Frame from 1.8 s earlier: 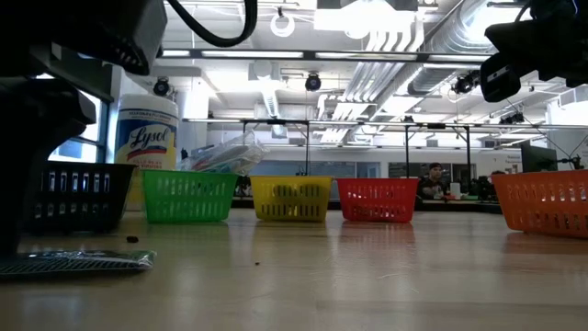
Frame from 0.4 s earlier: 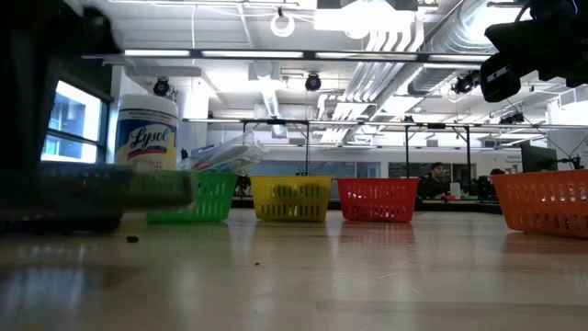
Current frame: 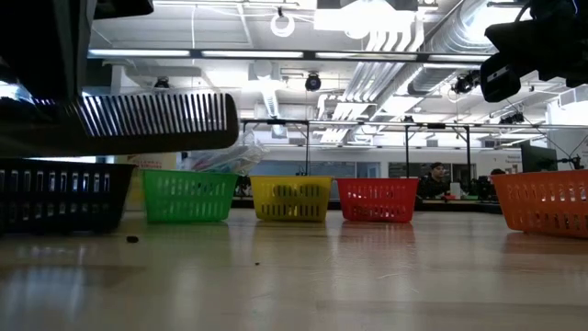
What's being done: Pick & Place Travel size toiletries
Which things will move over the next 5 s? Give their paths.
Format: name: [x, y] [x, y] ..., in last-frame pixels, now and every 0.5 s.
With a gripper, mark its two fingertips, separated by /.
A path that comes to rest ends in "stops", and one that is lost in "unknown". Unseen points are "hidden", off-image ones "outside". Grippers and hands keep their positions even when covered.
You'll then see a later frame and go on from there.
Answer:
black comb in clear wrapper: [87, 127] [103, 34] hidden hidden hidden [97, 55] [110, 72] [113, 85] [113, 86] [122, 76] [160, 45]
robot's left gripper: [83, 91]/[83, 91] [99, 37]/[99, 37] outside outside outside [85, 43]/[85, 43] [107, 64]/[107, 64] [105, 87]/[105, 87] [106, 86]/[106, 86] [116, 81]/[116, 81] [152, 43]/[152, 43]
robot's right gripper: [488, 32]/[487, 33] [488, 32]/[487, 32] [489, 31]/[488, 32] [489, 32]/[488, 32] [486, 33]/[486, 33] [475, 37]/[475, 37] stops

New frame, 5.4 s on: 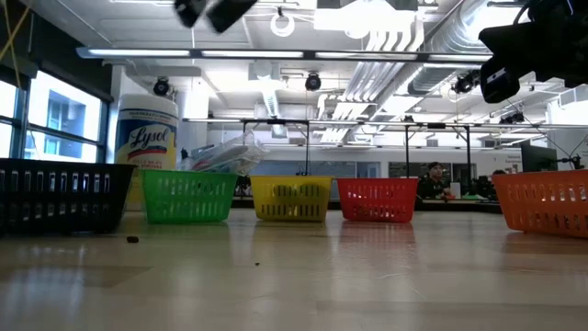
black comb in clear wrapper: [235, 5] [336, 43] [365, 93] [372, 138] [378, 164] [377, 181] [377, 206] stops
robot's left gripper: outside [323, 39]/[323, 39] [354, 86]/[354, 86] [365, 130]/[365, 130] [368, 164]/[368, 164] [367, 170]/[368, 169] [363, 165]/[372, 156] [292, 39]/[290, 35] [220, 24]/[220, 24] [171, 47]/[171, 47] [157, 102]/[157, 102]
robot's right gripper: [481, 36]/[481, 36] [488, 33]/[488, 33] [488, 44]/[488, 44] [487, 44]/[487, 44] [487, 43]/[487, 43] [487, 43]/[487, 43] [487, 43]/[487, 43] [487, 44]/[487, 45] [481, 51]/[480, 52] [474, 51]/[474, 51] [472, 51]/[472, 51]

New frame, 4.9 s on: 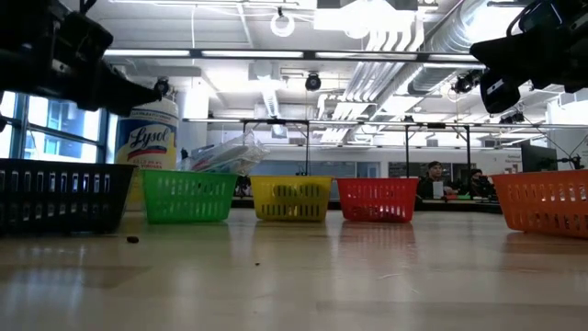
robot's left gripper: [159, 94]/[159, 94] [152, 120]/[152, 120] [151, 124]/[151, 124] [151, 124]/[151, 124] [151, 124]/[151, 124] [150, 127]/[150, 127] stops
robot's right gripper: [472, 51]/[472, 51] [469, 59]/[469, 59] [455, 62]/[454, 62] [448, 62]/[448, 63] [447, 40]/[446, 41] [506, 24]/[441, 46] outside/[520, 58] outside/[570, 148] outside outside outside

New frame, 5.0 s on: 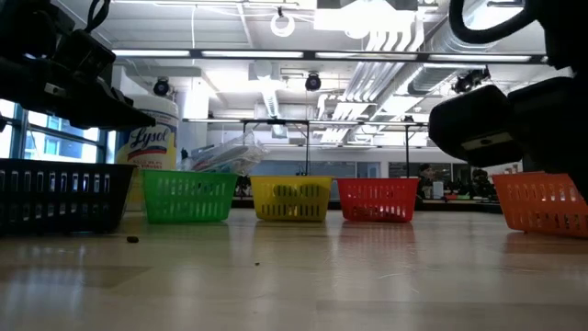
small green bottle: hidden hidden [472, 3] [503, 1] [507, 19] [504, 29] [505, 31] [503, 48] [468, 9] [351, 18] [284, 62]
robot's right gripper: outside [538, 22]/[474, 53] outside outside outside/[484, 9] [501, 10]/[481, 25] [501, 15]/[481, 29] [499, 27]/[479, 41] outside/[447, 8] [340, 10]/[339, 24] [268, 51]/[274, 65]

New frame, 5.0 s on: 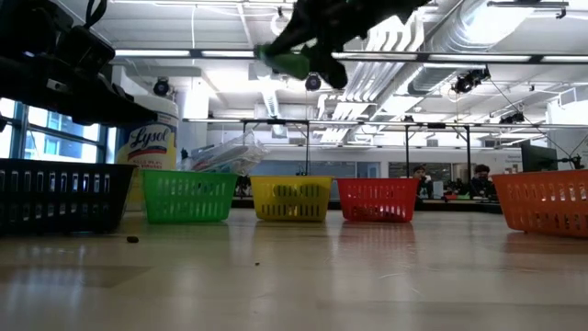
small green bottle: [284, 62] [291, 115] [296, 153] [296, 168] [295, 175] [292, 187] stops
robot's left gripper: [151, 125]/[151, 125] [148, 131]/[148, 131] [148, 131]/[148, 131] [148, 131]/[148, 131] [148, 131]/[148, 131] [148, 131]/[148, 131] [148, 131]/[148, 131] [149, 128]/[149, 128] [149, 126]/[149, 126] [139, 123]/[139, 123] [138, 124]/[138, 124]
robot's right gripper: [268, 51]/[274, 65] [268, 131]/[278, 141] [284, 149]/[296, 157] [282, 174]/[296, 182] [273, 177]/[293, 189] [268, 150]/[293, 169] [283, 45]/[299, 61] outside outside outside [464, 8]/[464, 8]

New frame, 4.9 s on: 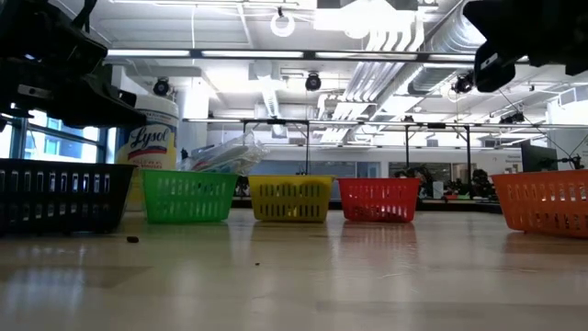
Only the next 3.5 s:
robot's left gripper: [138, 124]/[138, 124] [136, 123]/[136, 123] [135, 122]/[135, 122] [135, 122]/[135, 122] [136, 129]/[136, 129] [141, 136]/[141, 136] stops
robot's right gripper: [465, 6]/[465, 6] [446, 84]/[446, 84] [446, 95]/[446, 95] [470, 100]/[470, 100] [468, 93]/[468, 93] stops

